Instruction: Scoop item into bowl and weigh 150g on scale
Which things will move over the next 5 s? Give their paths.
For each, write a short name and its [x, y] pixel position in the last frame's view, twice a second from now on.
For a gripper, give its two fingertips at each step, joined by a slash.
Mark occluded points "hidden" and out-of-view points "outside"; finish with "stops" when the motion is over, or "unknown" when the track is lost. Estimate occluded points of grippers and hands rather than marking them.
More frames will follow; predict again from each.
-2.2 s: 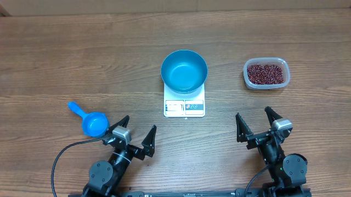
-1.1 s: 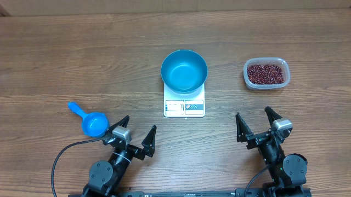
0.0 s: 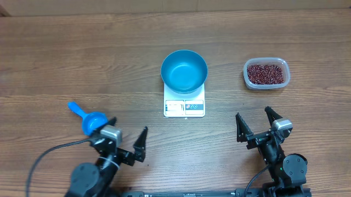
blue plastic scoop: [90, 121] [90, 121] [90, 121] [91, 121] [91, 121] [91, 121] [91, 121] [91, 123] [101, 117] [107, 114] [110, 114]
robot's left gripper: [119, 119]/[147, 129] [90, 95]/[127, 100] [99, 93]/[133, 98] [68, 108]/[99, 93] [61, 125]/[82, 103] [68, 127]/[87, 107] [78, 122]/[91, 110] [83, 115]/[86, 112] [92, 113]/[93, 111] [95, 122]/[97, 102] [79, 108]/[89, 83]

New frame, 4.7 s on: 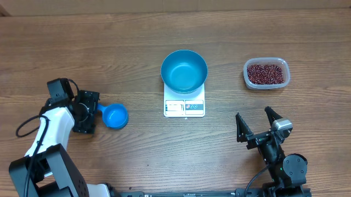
robot's left gripper: [94, 124]/[97, 99] [60, 84]/[83, 66] [70, 77]/[98, 88] [81, 86]/[97, 109] [82, 93]/[93, 115] [89, 86]/[97, 109] [94, 89]/[100, 113] [96, 93]/[102, 115] [99, 98]/[107, 119] [97, 99]/[105, 119] [98, 102]/[104, 117]

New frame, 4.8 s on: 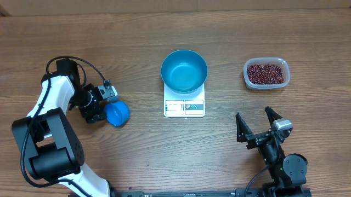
blue plastic scoop: [112, 112] [109, 106] [110, 100] [110, 93] [109, 89] [112, 91] stops
robot's left gripper: [97, 101]/[105, 118] [99, 105]/[103, 114] [101, 104]/[104, 108] [104, 100]/[107, 102] [103, 96]/[106, 96] [101, 97]/[117, 87] [101, 99]/[117, 87] [93, 93]/[112, 79] [112, 89]/[138, 78] [112, 94]/[136, 81] [110, 102]/[130, 92]

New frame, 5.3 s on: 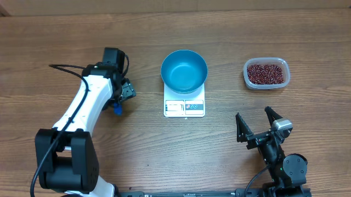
blue plastic scoop: [113, 89] [113, 89] [114, 89] [115, 87] [116, 83] [142, 70] [176, 70] [181, 76] stops
robot's left gripper: [107, 103]/[126, 95] [109, 103]/[127, 97] [112, 100]/[123, 97] [115, 99]/[120, 97] [116, 100]/[119, 99] [141, 66]/[144, 65] [178, 77]/[181, 75] [185, 83]/[187, 81] [187, 84]/[189, 82] stops
robot's right gripper: [238, 116]/[265, 108] [238, 116]/[265, 108] [238, 116]/[265, 108] [238, 116]/[265, 108] [238, 116]/[265, 108] [238, 116]/[265, 108] [235, 118]/[259, 109] [234, 120]/[237, 119] [227, 119]/[235, 116] [201, 106]/[215, 104] [195, 94]/[205, 92]

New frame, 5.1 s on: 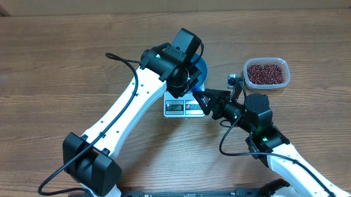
blue plastic scoop: [182, 77] [182, 77] [182, 77] [182, 76] [182, 77] [199, 66] [236, 60] [280, 63] [291, 59] [293, 53] [295, 47]
robot's left gripper: [189, 85]/[191, 83] [189, 85]/[191, 82] [190, 84]/[192, 82] [190, 84]/[192, 82] [183, 93]/[200, 74] [168, 65]/[200, 57] [149, 69]/[183, 69] [160, 72]/[191, 76] [188, 102]/[188, 102] [188, 106]/[188, 106] [186, 107]/[186, 107]
robot's right gripper: [195, 93]/[204, 91] [192, 94]/[198, 91] [191, 91]/[196, 90] [193, 90]/[195, 89] [193, 91]/[193, 91] [207, 85]/[207, 85] [253, 82]/[253, 82] [283, 84]/[283, 84] [297, 64]/[297, 64] [294, 60]/[294, 60] [294, 60]/[294, 60]

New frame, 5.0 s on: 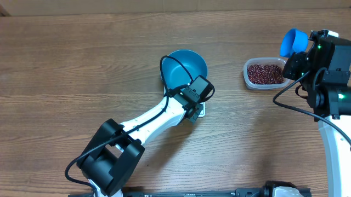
robot's left gripper: [186, 107]/[186, 107] [188, 105]/[188, 105] [188, 107]/[188, 107] [188, 107]/[188, 107] [186, 107]/[187, 107] [187, 106]/[187, 106] [187, 106]/[187, 106] [188, 106]/[188, 106] [188, 106]/[188, 106] [186, 107]/[186, 107] [181, 69]/[181, 69]

